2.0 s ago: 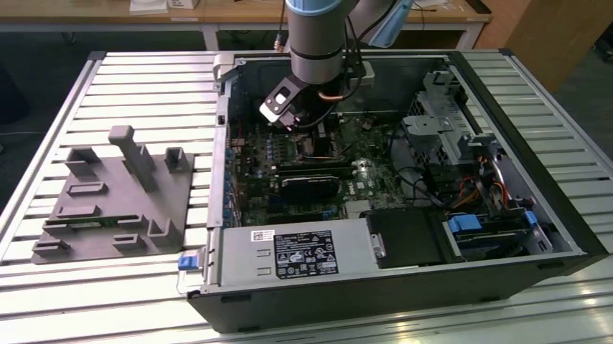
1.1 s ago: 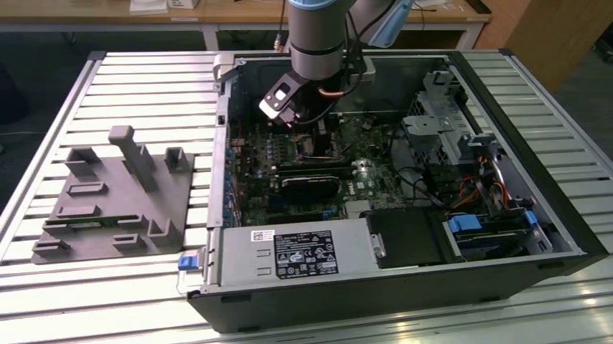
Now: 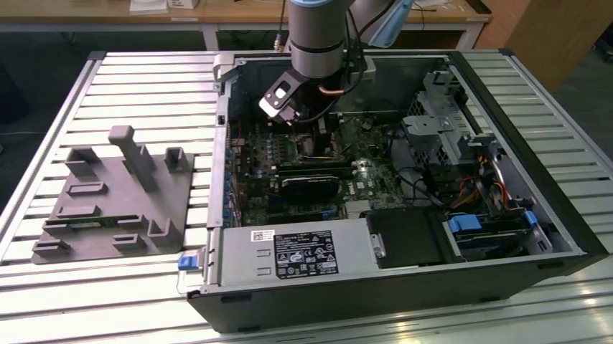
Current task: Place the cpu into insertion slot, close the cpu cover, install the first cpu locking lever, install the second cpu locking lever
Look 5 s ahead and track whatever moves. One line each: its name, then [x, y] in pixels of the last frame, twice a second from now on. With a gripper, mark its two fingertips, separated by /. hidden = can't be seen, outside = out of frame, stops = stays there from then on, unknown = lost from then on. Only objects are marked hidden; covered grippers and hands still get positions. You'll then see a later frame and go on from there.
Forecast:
gripper: [320, 159]/[316, 139] [319, 155]/[317, 144] [319, 151]/[318, 148] [318, 149]/[318, 149] [318, 150]/[318, 150] [318, 151]/[318, 151] [318, 151]/[318, 151] [318, 150]/[318, 150] [319, 148]/[319, 147] [319, 143]/[319, 143] [320, 139]/[320, 138]

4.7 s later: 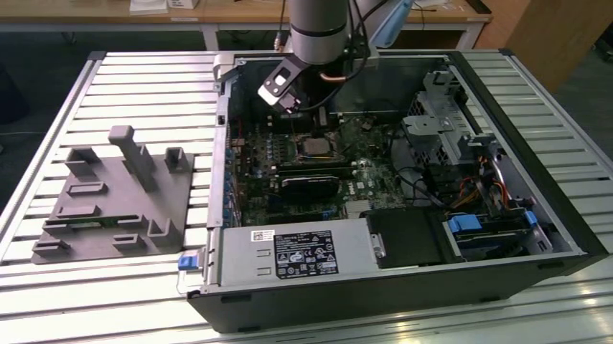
gripper: [320, 142]/[319, 141] [320, 137]/[320, 137] [320, 135]/[320, 135] [320, 135]/[320, 134] [321, 133]/[321, 133] [321, 131]/[321, 131] stops

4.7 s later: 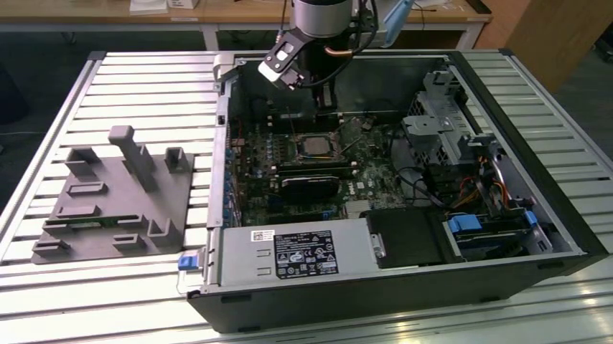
gripper: [323, 128]/[323, 128] [326, 128]/[326, 128] [328, 128]/[328, 127] [333, 127]/[333, 127] [337, 127]/[337, 127] [340, 127]/[340, 127] [344, 127]/[343, 126] [347, 127]/[347, 126] [350, 126]/[350, 126] [355, 126]/[355, 126] [360, 126]/[360, 125]

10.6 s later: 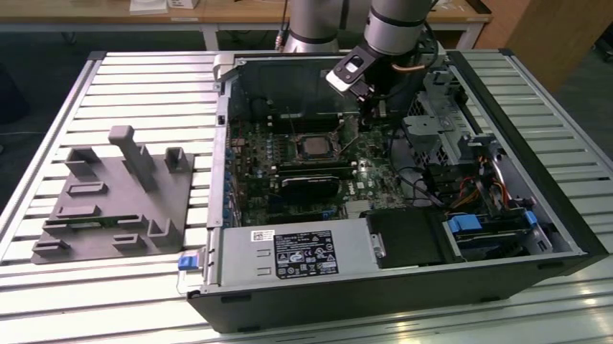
metal cpu socket cover: [348, 133] [347, 132] [345, 132] [343, 131] [341, 131] [338, 130] [336, 130] [334, 130] [331, 131] [329, 133] [325, 136]
gripper: [362, 135]/[362, 135] [360, 135]/[360, 135] [358, 136]/[358, 135] [355, 136]/[355, 136] [352, 136]/[351, 136] [349, 136]/[349, 136] [346, 136]/[346, 136] [343, 136]/[343, 136] [340, 137]/[340, 136] [336, 137]/[336, 137] [332, 139]/[332, 138]

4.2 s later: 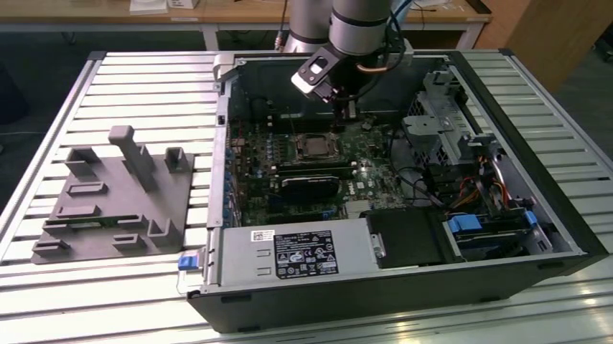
metal cpu socket cover: [330, 131] [327, 134] [324, 137] [321, 140] [318, 144] stops
gripper: [339, 137]/[338, 137] [334, 137]/[334, 137] [331, 140]/[331, 139] [328, 142]/[328, 142] [323, 144]/[323, 143] stops

